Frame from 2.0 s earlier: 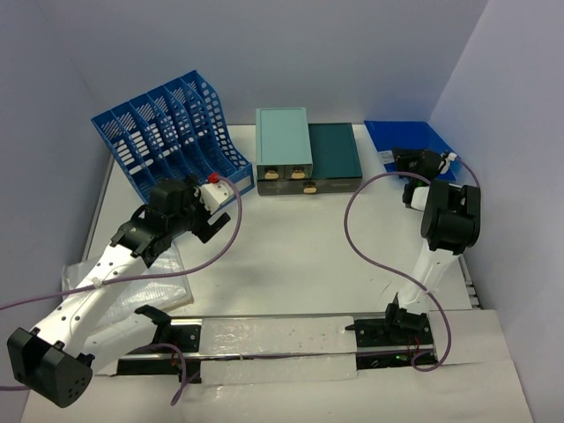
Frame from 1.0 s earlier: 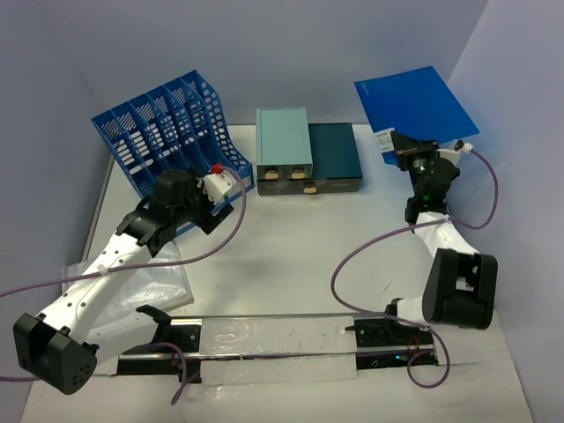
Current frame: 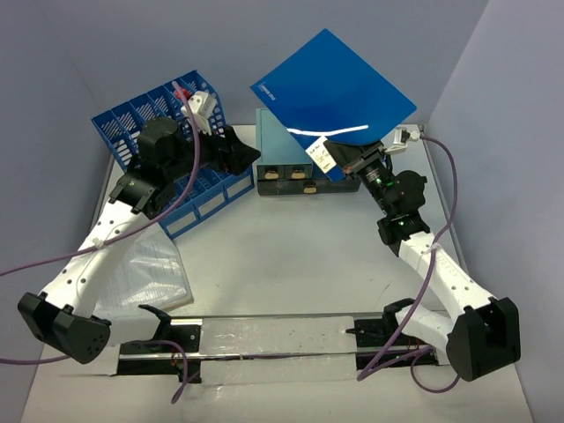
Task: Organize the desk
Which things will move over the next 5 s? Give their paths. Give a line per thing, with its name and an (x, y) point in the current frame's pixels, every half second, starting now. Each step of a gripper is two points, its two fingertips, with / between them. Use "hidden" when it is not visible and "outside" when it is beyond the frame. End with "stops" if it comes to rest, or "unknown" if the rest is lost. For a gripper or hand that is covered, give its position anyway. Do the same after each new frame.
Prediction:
blue plastic folder: (332, 101) (304, 108) (281, 117) (260, 124) (236, 126) (232, 125) (229, 123) (230, 123) (235, 117) (244, 100) (241, 50)
robot's left gripper: (235, 143)/(259, 151) (245, 140)/(263, 137) (239, 144)/(255, 139) (238, 146)/(238, 146) (221, 152)/(222, 152) (218, 153)/(219, 153) (216, 154)/(217, 154) (216, 154)/(217, 154) (202, 150)/(219, 150) (127, 109)/(167, 113) (131, 149)/(170, 150)
robot's right gripper: (325, 141)/(325, 141) (303, 150)/(303, 150) (278, 159)/(278, 159) (269, 168)/(269, 168) (282, 181)/(298, 183) (234, 201)/(259, 188) (223, 179)/(248, 170) (241, 166)/(255, 162) (248, 161)/(248, 161) (272, 146)/(272, 146) (255, 105)/(255, 105)

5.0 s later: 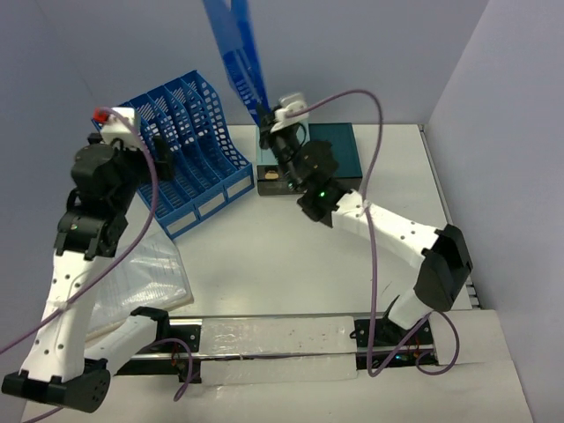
blue plastic folder: (241, 50) (200, 66) (202, 60) (203, 56) (200, 63) (192, 84) (195, 102) (199, 108) (201, 110) (200, 108) (193, 95)
robot's left gripper: (131, 149)/(170, 150) (135, 172)/(171, 176) (136, 174)/(171, 178) (134, 174)/(170, 177) (133, 176)/(169, 180) (134, 176)/(169, 180) (134, 176)/(169, 180) (134, 178)/(169, 182) stops
robot's right gripper: (255, 105)/(255, 105) (226, 111)/(226, 111) (224, 101)/(224, 101) (226, 92)/(226, 92) (221, 101)/(221, 101) (215, 117)/(215, 117) (204, 139)/(219, 130) (195, 97)/(212, 87) (199, 97)/(205, 93) (198, 102)/(199, 101) (199, 91)/(199, 90)

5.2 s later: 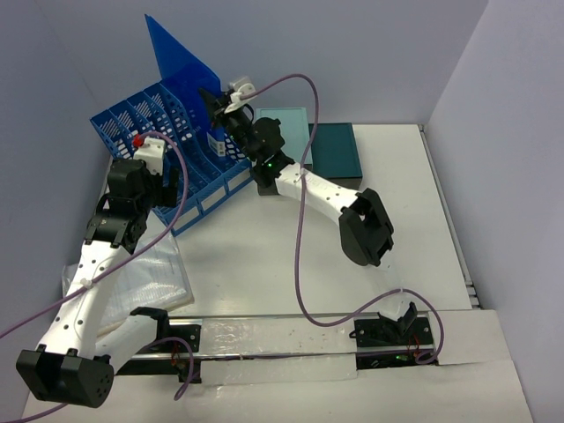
blue plastic folder: (191, 91) (195, 108) (198, 120) (202, 125) stops
translucent zipper pouch: (130, 286) (130, 286) (130, 286) (130, 286) (130, 286) (130, 286) (125, 284) (130, 285) (145, 285) (183, 264) (222, 242)
robot's left gripper: (135, 181)/(170, 186) (135, 181)/(170, 186) (135, 182)/(170, 188) (133, 187)/(169, 193) (133, 204)/(168, 210) (134, 205)/(169, 212) (134, 205)/(169, 212) (138, 205)/(172, 213) (164, 215)/(192, 230) (179, 212)/(201, 232) (211, 223)/(226, 249)
robot's right gripper: (198, 89)/(199, 88) (202, 107)/(203, 107) (204, 127)/(207, 125) (209, 143)/(234, 133) (177, 275)/(196, 261) (181, 293)/(198, 291) (167, 302)/(181, 304) (175, 302)/(175, 302) (194, 284)/(194, 284) (240, 251)/(240, 251) (257, 214)/(257, 214)

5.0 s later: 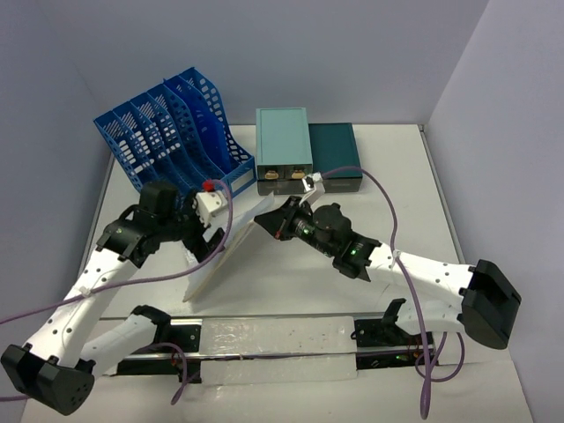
translucent zipper pouch: (220, 243) (227, 231) (223, 222) (222, 205) (221, 183) (221, 166) (233, 176) (268, 211) (275, 217) (268, 216) (260, 217)
robot's left gripper: (209, 221)/(224, 247) (218, 215)/(235, 241) (237, 223)/(237, 223) (220, 175)/(220, 175) (223, 174)/(223, 174) (223, 174)/(223, 174) (218, 173)/(242, 179) (189, 148)/(218, 157) (212, 191)/(231, 209) (225, 180)/(238, 205) (230, 186)/(235, 202)
robot's right gripper: (257, 216)/(257, 216) (251, 206)/(251, 206) (250, 200)/(252, 200) (236, 209)/(258, 205) (199, 206)/(229, 200) (216, 197)/(233, 195) (243, 200)/(243, 200) (277, 228)/(277, 228) (291, 224)/(291, 224) (286, 228)/(286, 228) (273, 232)/(273, 232)

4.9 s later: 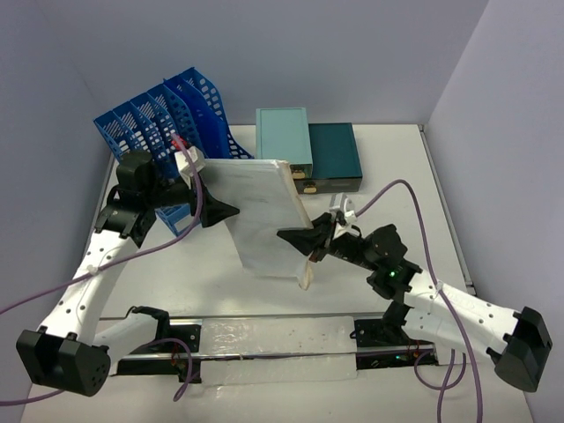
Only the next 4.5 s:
translucent zipper pouch: (261, 219) (256, 210) (248, 212) (227, 140) (208, 91) (192, 73) (189, 98) (187, 126) (184, 132) (183, 134)
robot's left gripper: (230, 183)/(239, 209) (228, 194)/(228, 194) (226, 204)/(226, 204) (167, 151)/(199, 167) (106, 177)/(145, 179) (123, 224)/(154, 233) (125, 230)/(155, 240) (127, 231)/(157, 240) (130, 233)/(161, 242) (135, 240)/(165, 248)
robot's right gripper: (278, 231)/(278, 231) (265, 238)/(275, 211) (262, 208)/(262, 208) (252, 168)/(252, 168) (216, 89)/(216, 89) (203, 72)/(203, 72) (201, 108)/(201, 108) (194, 134)/(201, 130) (210, 147)/(236, 131) (317, 192)/(345, 194)

